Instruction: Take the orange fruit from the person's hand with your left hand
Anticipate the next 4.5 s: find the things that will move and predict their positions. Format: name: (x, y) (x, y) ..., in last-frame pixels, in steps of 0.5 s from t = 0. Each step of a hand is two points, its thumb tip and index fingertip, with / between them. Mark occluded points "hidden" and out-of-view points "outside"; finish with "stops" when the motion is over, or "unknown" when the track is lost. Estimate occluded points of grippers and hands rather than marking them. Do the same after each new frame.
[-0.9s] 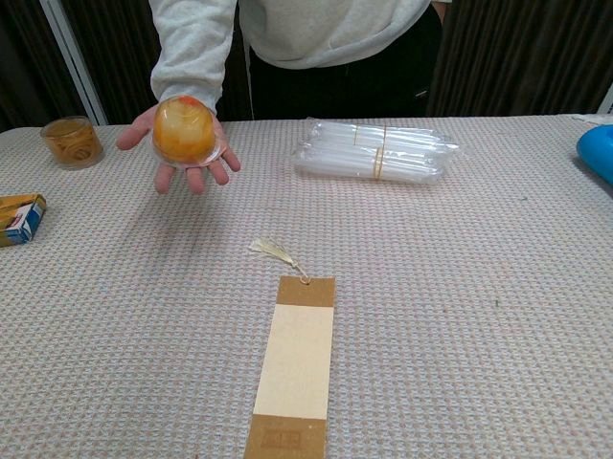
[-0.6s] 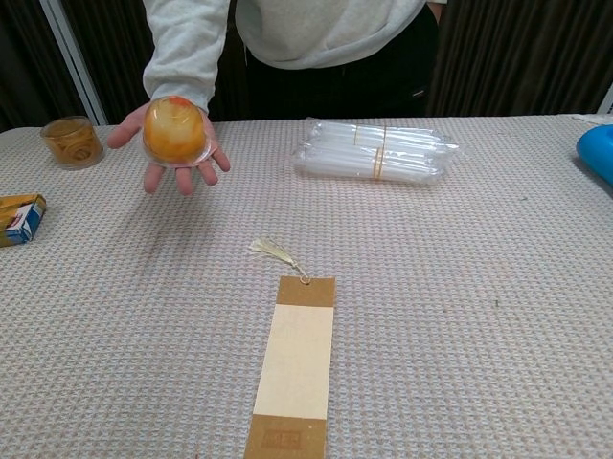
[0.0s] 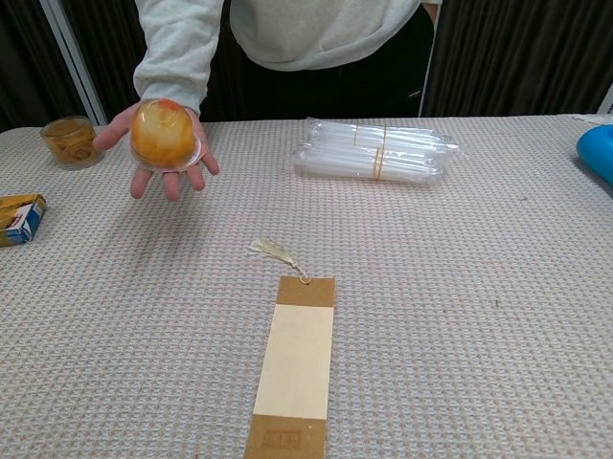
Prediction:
orange fruit jelly cup: (165, 136) (157, 135) (157, 137) (147, 144) (139, 149) (126, 154) (99, 137) (30, 232) (42, 294) (50, 319)
left robot hand: outside (53, 156)/(99, 55) (135, 163)/(173, 92) (157, 175)/(180, 133) (159, 161)/(166, 143) (158, 151)/(153, 142) (134, 127)/(93, 109) (57, 222)/(2, 205) (72, 287)/(36, 278) (70, 308)/(92, 241)
human hand on the right: (95, 146)/(136, 197) (86, 148)/(125, 197) (84, 157)/(125, 199) (75, 159)/(113, 204) (71, 157)/(107, 210) (73, 158)/(111, 208) (80, 155)/(112, 200) (81, 155)/(119, 198) (83, 153)/(125, 195) (85, 150)/(128, 192)

